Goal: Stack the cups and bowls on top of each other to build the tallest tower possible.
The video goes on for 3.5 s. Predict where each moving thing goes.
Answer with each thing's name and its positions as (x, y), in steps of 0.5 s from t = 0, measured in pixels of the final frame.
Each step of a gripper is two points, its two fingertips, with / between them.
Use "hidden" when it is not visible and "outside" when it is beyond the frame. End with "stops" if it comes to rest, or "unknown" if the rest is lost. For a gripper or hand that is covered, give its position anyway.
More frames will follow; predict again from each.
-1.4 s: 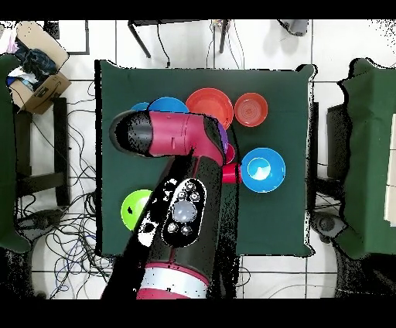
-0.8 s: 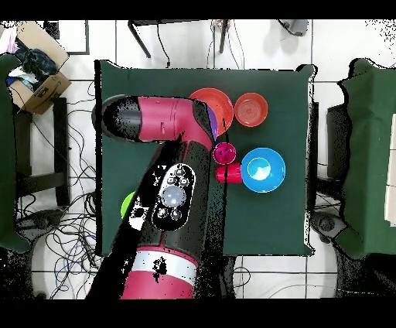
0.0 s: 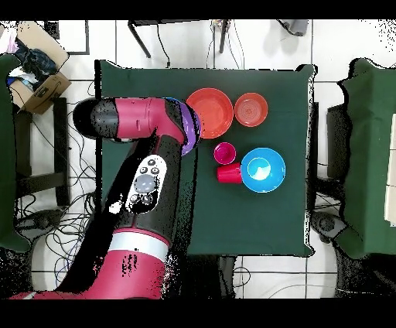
purple plate: (172, 127) (174, 129) (175, 123) (174, 120) stops
gripper: (152, 115)/(152, 115) (154, 116)/(154, 116) (156, 110)/(156, 110) (153, 106)/(153, 106) stops

